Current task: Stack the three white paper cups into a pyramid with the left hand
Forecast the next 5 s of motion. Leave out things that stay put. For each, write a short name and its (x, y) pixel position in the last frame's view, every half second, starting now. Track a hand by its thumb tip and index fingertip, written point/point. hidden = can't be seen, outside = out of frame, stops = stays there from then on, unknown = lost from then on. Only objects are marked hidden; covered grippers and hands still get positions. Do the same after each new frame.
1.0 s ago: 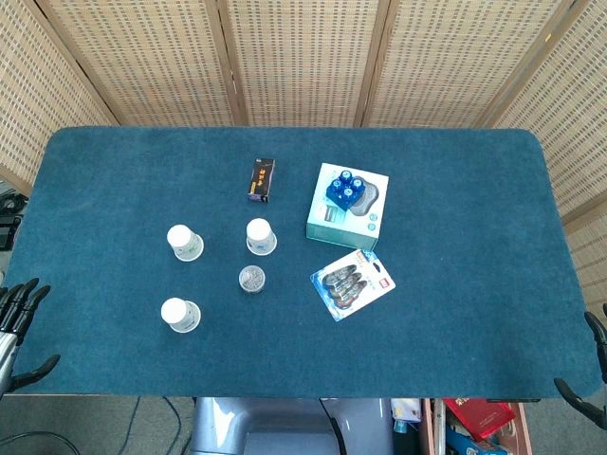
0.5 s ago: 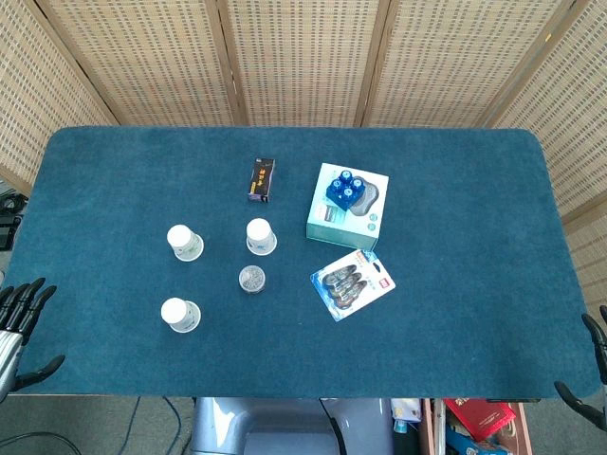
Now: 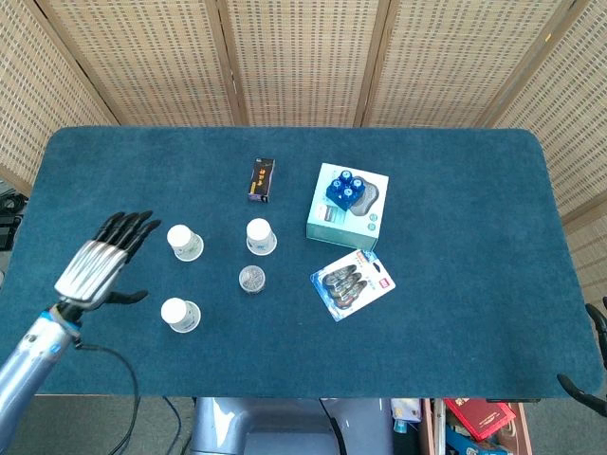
white paper cup: (261, 237) (261, 237) (261, 237) (262, 235) (257, 247) (243, 279) (231, 302) (221, 313) (212, 314) stops
left robot hand: (147, 293)/(160, 222) (224, 261)/(242, 212) (251, 253)/(267, 214) (259, 247)/(269, 216) (251, 259)/(264, 228) (233, 291)/(252, 260) (222, 313)/(241, 282) (213, 323)/(230, 294) (205, 324)/(223, 294) (202, 309)/(230, 249) (184, 261)/(199, 202)
right robot hand: (559, 376)/(587, 305) (564, 369)/(594, 299) (571, 365)/(602, 295) (573, 362)/(605, 293) (572, 363)/(605, 294) (571, 364)/(604, 294) (572, 365)/(605, 296) (572, 366)/(605, 297) (569, 367)/(602, 297) stops

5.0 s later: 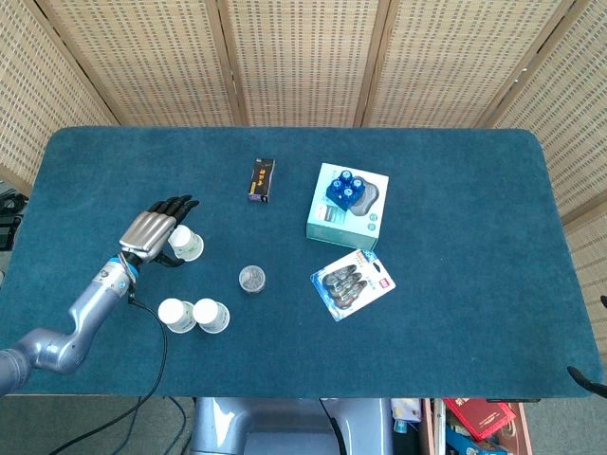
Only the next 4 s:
white paper cup: (185, 243) (185, 243) (184, 241) (192, 240) (194, 282) (185, 305) stops
left robot hand: (184, 261)/(199, 202) (188, 254)/(198, 216) (186, 250)/(188, 224) (192, 251)/(195, 223) (191, 295)/(202, 264) (183, 319)/(194, 288) (144, 325)/(146, 280) (105, 330)/(98, 272) (66, 336)/(50, 264)

